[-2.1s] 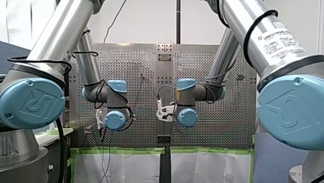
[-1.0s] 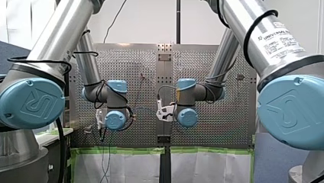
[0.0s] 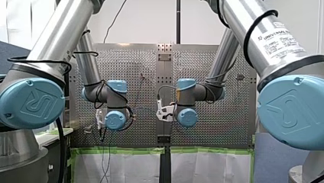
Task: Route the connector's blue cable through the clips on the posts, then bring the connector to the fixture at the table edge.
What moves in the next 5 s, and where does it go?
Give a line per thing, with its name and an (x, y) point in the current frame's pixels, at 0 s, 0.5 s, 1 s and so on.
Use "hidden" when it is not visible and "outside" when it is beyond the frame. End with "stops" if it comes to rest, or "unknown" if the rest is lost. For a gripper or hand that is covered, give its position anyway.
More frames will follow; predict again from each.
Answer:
robot's left gripper: (127, 112) (127, 112) (127, 112) (127, 112) (127, 112) (125, 119) (125, 120) (130, 112) (133, 109) (138, 100) (137, 95)
robot's right gripper: (174, 108) (174, 108) (174, 108) (174, 108) (174, 108) (171, 116) (173, 130) (177, 125) (174, 115) (173, 96) (179, 81)

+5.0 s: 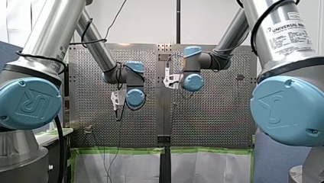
thin blue cable with connector: (124, 115) (126, 109) (122, 106) stops
robot's left gripper: (137, 95) (137, 86) (128, 81) (131, 79) (130, 75) (128, 76) (130, 77) (129, 76) (130, 80) stops
robot's right gripper: (179, 81) (181, 72) (182, 76) (182, 74) (181, 74) (180, 75) (180, 75) (179, 75) (179, 77) (184, 78) (185, 76)

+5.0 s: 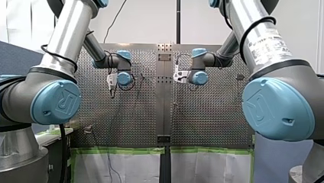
thin blue cable with connector: (123, 105) (123, 105) (123, 106) (123, 105) (125, 105) (127, 105) (129, 106) stops
robot's left gripper: (129, 79) (132, 80) (130, 82) (130, 79) (129, 82) (130, 83) (134, 84) (132, 81) (132, 75) (139, 78) (138, 75)

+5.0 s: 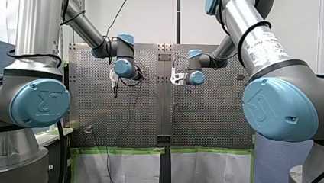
robot's left gripper: (138, 75) (136, 78) (135, 76) (134, 76) (137, 76) (143, 73) (153, 76) (157, 73) (154, 75) (155, 78) (152, 78)

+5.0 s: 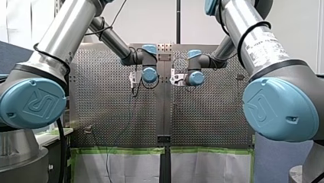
thin blue cable with connector: (130, 105) (130, 105) (130, 105) (130, 105) (130, 105) (131, 105) (130, 107) (129, 110) (127, 112) (125, 113) (123, 116)
robot's left gripper: (152, 78) (150, 78) (150, 76) (152, 76) (152, 76) (155, 75) (156, 82) (156, 88) (155, 92) (157, 94) (159, 101)
robot's right gripper: (181, 81) (180, 81) (180, 81) (180, 81) (180, 81) (181, 81) (182, 84) (185, 90) (186, 91) (189, 92) (192, 98)

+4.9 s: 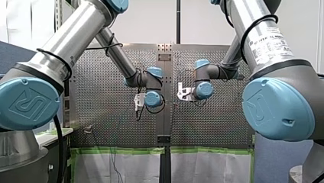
thin blue cable with connector: (123, 116) (123, 117) (125, 119) (127, 120) (128, 119) (128, 119) (129, 119) (130, 119) stops
robot's left gripper: (159, 100) (161, 106) (162, 109) (163, 109) (163, 106) stops
robot's right gripper: (191, 97) (194, 101) (197, 106) (200, 104) (202, 104) (206, 104) stops

